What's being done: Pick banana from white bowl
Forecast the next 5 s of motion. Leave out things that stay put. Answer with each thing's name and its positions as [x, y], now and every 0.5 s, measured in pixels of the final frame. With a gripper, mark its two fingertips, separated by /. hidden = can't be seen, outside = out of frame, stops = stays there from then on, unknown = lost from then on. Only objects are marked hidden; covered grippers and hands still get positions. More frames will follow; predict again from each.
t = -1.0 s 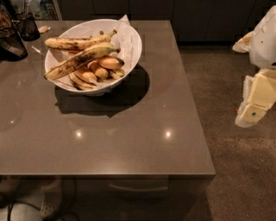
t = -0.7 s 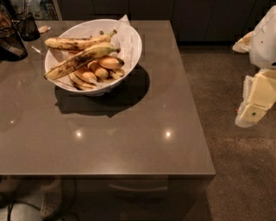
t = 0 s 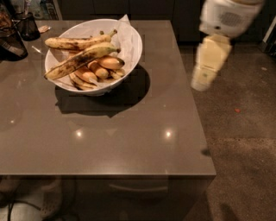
robot gripper with cream fingers: [199, 88]/[204, 27] [172, 70]/[180, 16] [161, 65]/[172, 14] [140, 62]/[152, 12] [118, 58]/[132, 11] [103, 57]/[119, 11] [100, 60]/[120, 16] [98, 62]/[121, 22] [100, 59]/[123, 27] [99, 57]/[121, 28] [94, 58]/[111, 34]

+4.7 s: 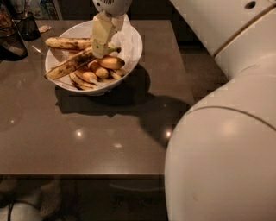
long brown-spotted banana: [81, 60] [81, 60] [81, 60] [81, 60] [81, 60] [81, 60] [80, 60] [80, 60] [82, 64] [82, 69] [80, 76]
robot gripper with cream fingers: [98, 56]/[118, 29] [92, 59]/[108, 36] [89, 60]/[105, 38] [90, 61]/[105, 40] [92, 65]/[106, 44] [97, 60]/[103, 47] [97, 57]/[102, 47] [97, 57]/[102, 47] [98, 58]/[105, 47] [97, 61]/[104, 50] [96, 65]/[103, 54]

